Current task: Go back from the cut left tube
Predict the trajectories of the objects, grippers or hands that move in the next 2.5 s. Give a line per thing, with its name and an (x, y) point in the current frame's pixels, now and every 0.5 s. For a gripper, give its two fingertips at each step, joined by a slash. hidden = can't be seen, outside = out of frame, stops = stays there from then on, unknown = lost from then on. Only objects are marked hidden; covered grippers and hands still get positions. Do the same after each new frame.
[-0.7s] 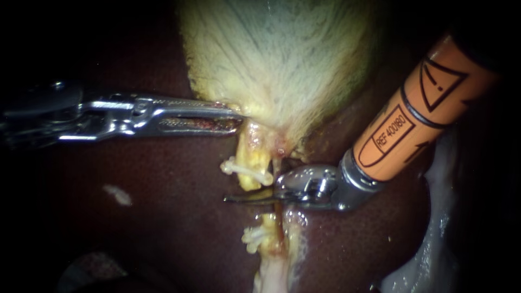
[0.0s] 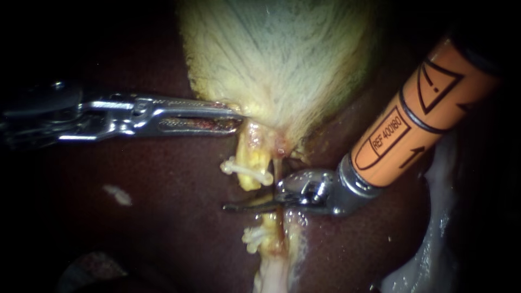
left forceps gripper: (244, 116)/(240, 129) (243, 116)/(239, 128) (241, 116)/(237, 127) (240, 116)/(236, 127) (240, 116)/(236, 128) (262, 140)/(258, 151)
right scissors gripper: (223, 207)/(226, 209) (240, 216)/(247, 234) (256, 225)/(267, 259) (294, 196)/(304, 240) (320, 169)/(329, 215) (326, 165)/(335, 211)

